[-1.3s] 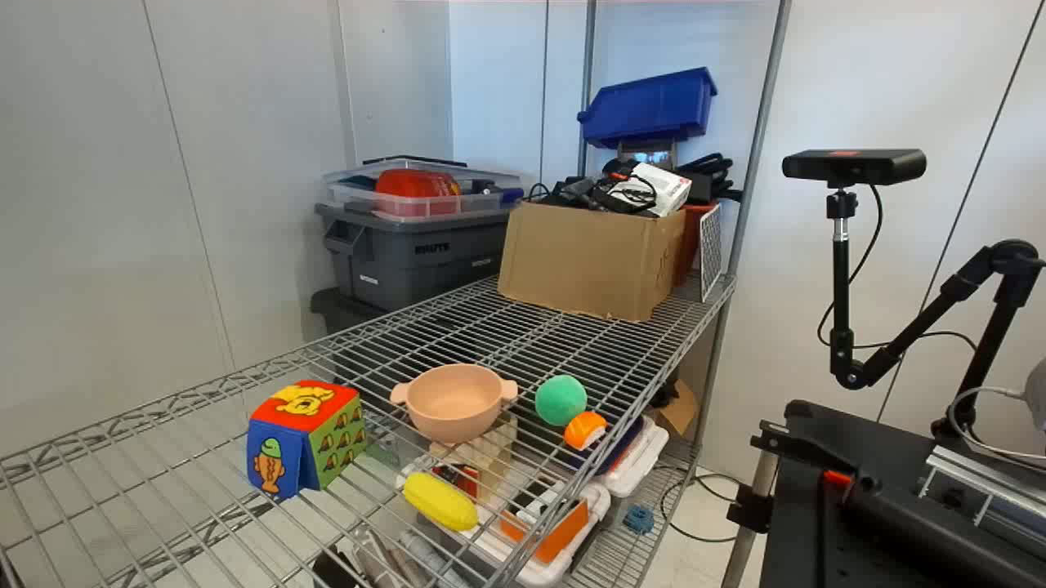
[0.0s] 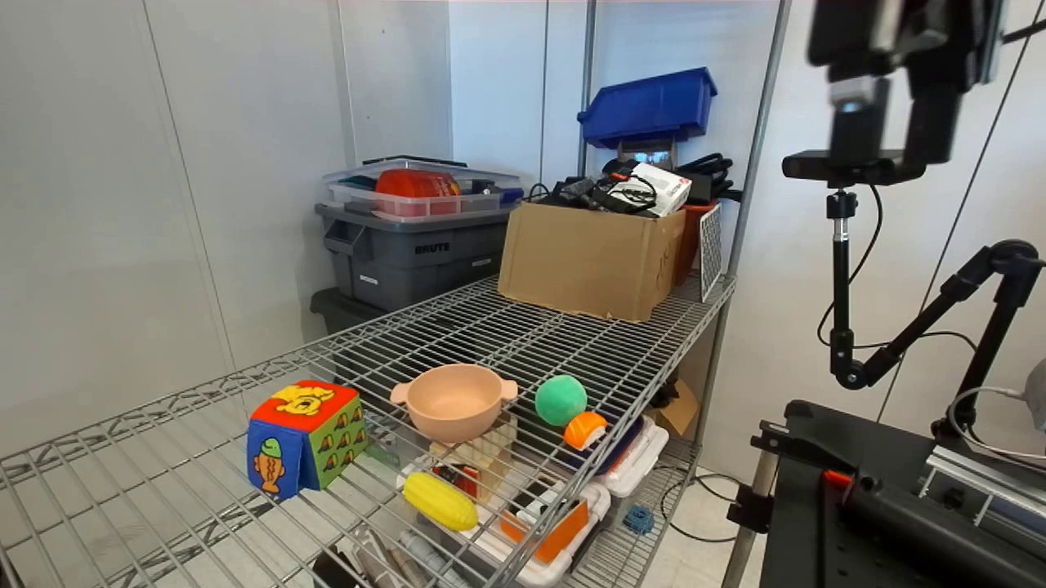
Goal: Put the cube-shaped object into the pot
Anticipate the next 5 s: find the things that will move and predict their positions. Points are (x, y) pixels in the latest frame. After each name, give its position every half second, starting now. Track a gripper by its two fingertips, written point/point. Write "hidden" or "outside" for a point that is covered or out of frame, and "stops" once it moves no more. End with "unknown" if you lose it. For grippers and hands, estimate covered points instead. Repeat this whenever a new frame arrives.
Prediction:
colorful fabric cube: (306, 438) (306, 438) (306, 438) (306, 438) (306, 438) (306, 438) (305, 437) (305, 433) (304, 428) (285, 427) (218, 401)
gripper: (919, 164)/(850, 165) (651, 236)/(541, 202) (470, 235)/(381, 193) (417, 287)/(338, 261) (371, 332)/(295, 317) (375, 361)/(312, 352) (374, 392)/(318, 382) (362, 398)/(311, 382) (348, 400)/(318, 387) (335, 398)/(332, 396) (282, 397)/(280, 396)

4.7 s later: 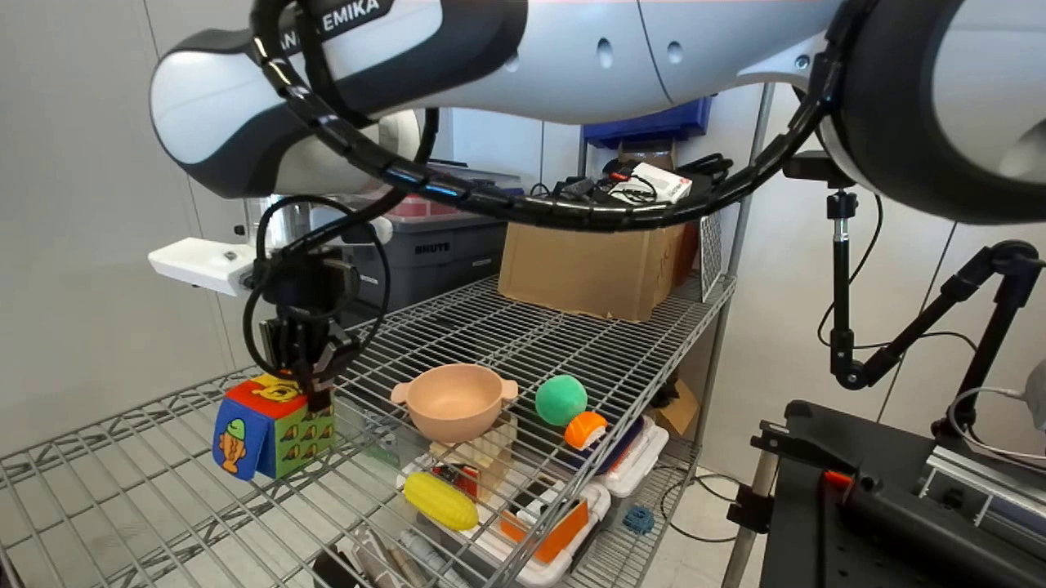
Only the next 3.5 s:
colorful fabric cube: (275, 426) (183, 378) (306, 314) (439, 314) (462, 354) (442, 389) (426, 383) (430, 375)
gripper: (322, 405)/(320, 404) (238, 354)/(236, 354) (355, 290)/(353, 290) (478, 288)/(476, 289) (496, 327)/(494, 327) (484, 353)/(467, 358) (492, 333)/(443, 349) (485, 311)/(424, 330)

